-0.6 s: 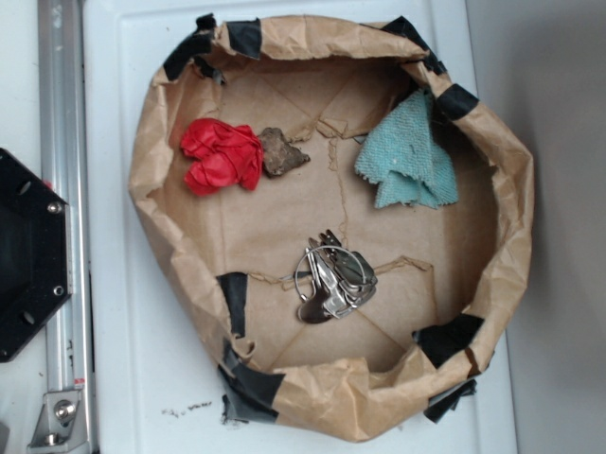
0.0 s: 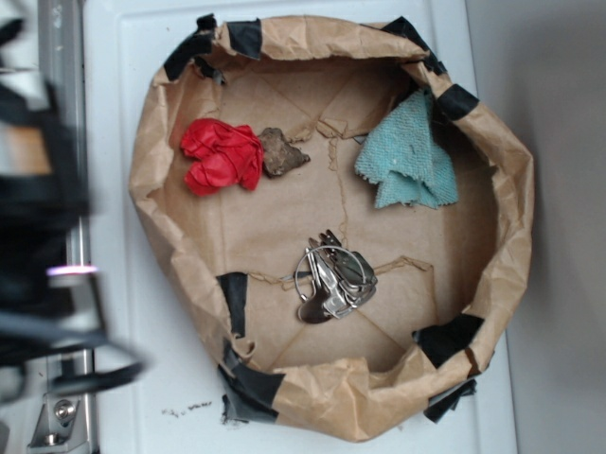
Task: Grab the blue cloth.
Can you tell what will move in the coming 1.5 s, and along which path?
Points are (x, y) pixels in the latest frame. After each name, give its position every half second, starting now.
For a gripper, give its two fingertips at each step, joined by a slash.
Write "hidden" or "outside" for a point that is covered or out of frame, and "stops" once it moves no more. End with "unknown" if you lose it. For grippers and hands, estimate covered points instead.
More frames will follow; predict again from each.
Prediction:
black robot gripper: outside (339, 253)/(308, 151) (394, 214)/(365, 128) (419, 216)/(399, 132)

